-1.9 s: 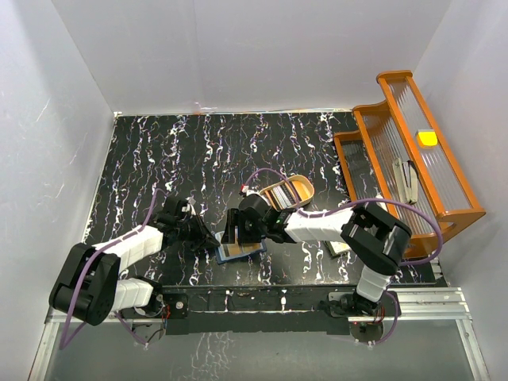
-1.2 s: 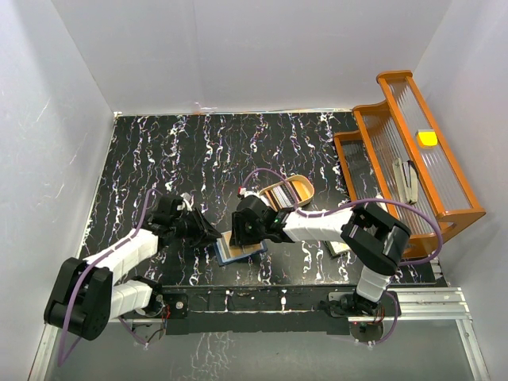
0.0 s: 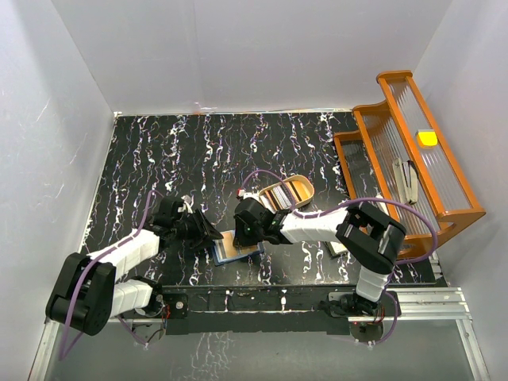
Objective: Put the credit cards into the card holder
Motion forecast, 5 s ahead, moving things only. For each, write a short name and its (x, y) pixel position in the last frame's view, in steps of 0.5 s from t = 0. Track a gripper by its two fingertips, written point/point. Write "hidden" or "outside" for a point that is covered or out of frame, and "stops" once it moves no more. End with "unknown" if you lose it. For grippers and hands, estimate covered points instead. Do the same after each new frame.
robot's left gripper: (215, 243)/(222, 237) (219, 238)/(225, 232) (223, 236)/(229, 230) (224, 237)/(227, 234) (223, 237)/(226, 235) (234, 235)/(238, 230) (237, 235)/(242, 231) (223, 233)/(231, 229) (219, 236)/(228, 233) stops
robot's right gripper: (234, 244)/(235, 244) (231, 243)/(233, 243) (228, 245)/(230, 245) (229, 244)/(233, 243) (230, 240)/(238, 238) (244, 228)/(253, 227) (272, 197)/(285, 196) (273, 187)/(293, 185) (274, 191)/(300, 187) (273, 190)/(296, 186) (274, 187)/(290, 185)

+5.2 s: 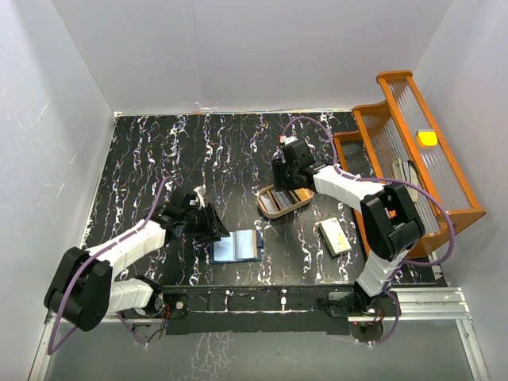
orange credit card: hidden hidden hidden hidden (297, 193) (299, 191) (294, 192) (279, 197) (263, 205) (256, 208) (249, 213)
robot's left gripper: (220, 238)/(229, 234) (221, 239)/(229, 235) (221, 239)/(229, 235) (221, 239)/(229, 235) (221, 239)/(229, 235) (220, 239)/(229, 235) (221, 233)/(229, 228) (231, 222)/(239, 214) (239, 213)/(242, 206) (242, 208)/(243, 202) (242, 206)/(242, 206)
robot's right gripper: (276, 187)/(289, 185) (275, 189)/(296, 185) (280, 189)/(291, 187) (282, 189)/(288, 187) (285, 184)/(287, 183) (294, 182)/(295, 181) (299, 177)/(300, 177) (285, 183)/(287, 183) (267, 197)/(268, 197) (260, 198)/(261, 198) (255, 202)/(256, 202)

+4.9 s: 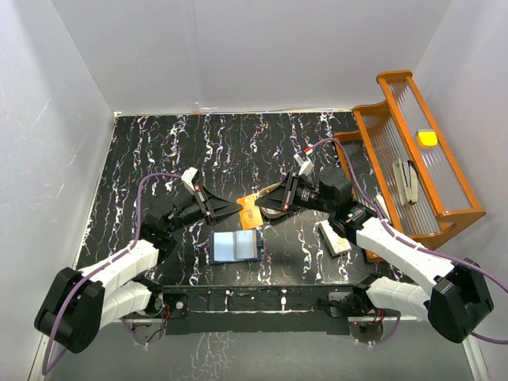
orange credit card: (250, 211) (242, 225) (234, 238) (228, 238) (227, 242) (227, 245) stops
robot's left gripper: (242, 206)/(242, 206) (239, 217)/(239, 216) (227, 231)/(228, 230) (223, 233)/(223, 233) (223, 237)/(224, 236) (222, 238)/(222, 237) stops
robot's right gripper: (255, 202)/(256, 202) (259, 206)/(266, 208) (258, 221)/(267, 222) (245, 233)/(254, 232) (249, 238)/(260, 236) (253, 238)/(260, 236) (252, 237)/(257, 235) stops

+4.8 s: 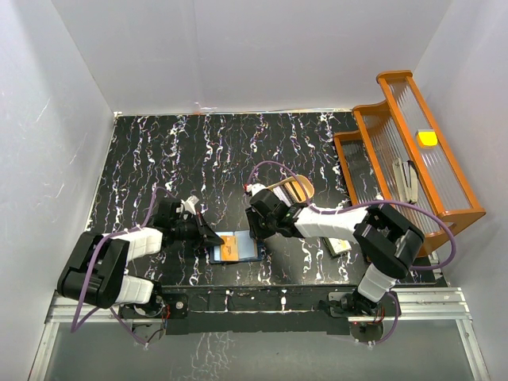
blue card holder: (237, 247) (237, 247) (237, 247) (237, 247) (237, 247) (237, 247) (236, 247) (231, 248) (228, 248) stops
robot's left gripper: (223, 242)/(223, 241) (222, 240)/(223, 239) (224, 240)/(225, 239) (226, 239)/(227, 239) (223, 239)/(228, 235) (220, 240)/(227, 234) (221, 242)/(228, 235) (228, 242)/(234, 235) (226, 232)/(235, 224) (216, 244)/(228, 236) (221, 246)/(231, 237)
robot's right gripper: (252, 235)/(256, 233) (252, 235)/(256, 233) (251, 235)/(256, 233) (251, 235)/(256, 234) (252, 238)/(259, 236) (260, 238)/(265, 237) (267, 240)/(272, 239) (259, 241)/(264, 240) stops

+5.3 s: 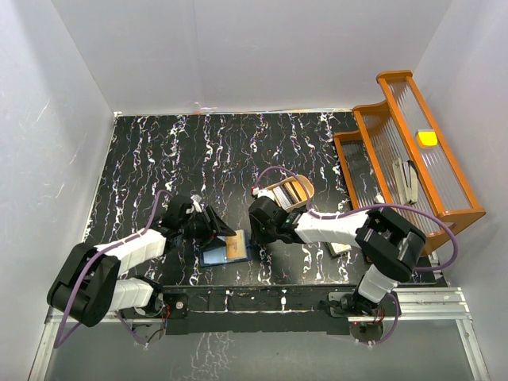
robot's left gripper: (226, 243)/(235, 234) (227, 243)/(236, 233) (217, 226)/(231, 218) (204, 215)/(227, 209) (195, 221)/(220, 215) (195, 222)/(220, 216) (195, 227)/(220, 221) (197, 227)/(221, 221) (198, 230)/(223, 224) stops
robot's right gripper: (252, 240)/(257, 239) (251, 240)/(256, 239) (259, 234)/(272, 230) (273, 191)/(292, 187) (276, 192)/(300, 187) (273, 189)/(295, 186) (273, 188)/(290, 186) (276, 189)/(292, 186) (281, 191)/(297, 187) (286, 190)/(292, 188) (291, 185)/(293, 184)

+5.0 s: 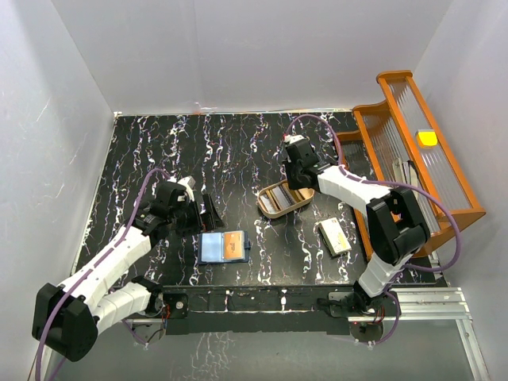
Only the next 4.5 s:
orange credit card: (296, 193) (299, 192) (302, 190) (284, 196) (263, 202) (253, 202) (246, 209) (247, 216) (247, 225) (242, 243)
robot's left gripper: (200, 231)/(224, 225) (201, 241)/(219, 235) (201, 247)/(214, 242) (220, 227)/(233, 218) (238, 210)/(240, 203) (241, 204)/(240, 198) (240, 206)/(240, 205) (240, 215)/(240, 214) (220, 217)/(229, 210) (207, 243)/(211, 240)
robot's right gripper: (291, 185)/(292, 184) (300, 182)/(302, 182) (304, 180)/(306, 179) (284, 184)/(286, 184) (269, 193)/(269, 194) (259, 193)/(259, 194) (250, 199)/(252, 201) (248, 202)/(249, 202) (251, 209)/(252, 209) (242, 229)/(243, 230)

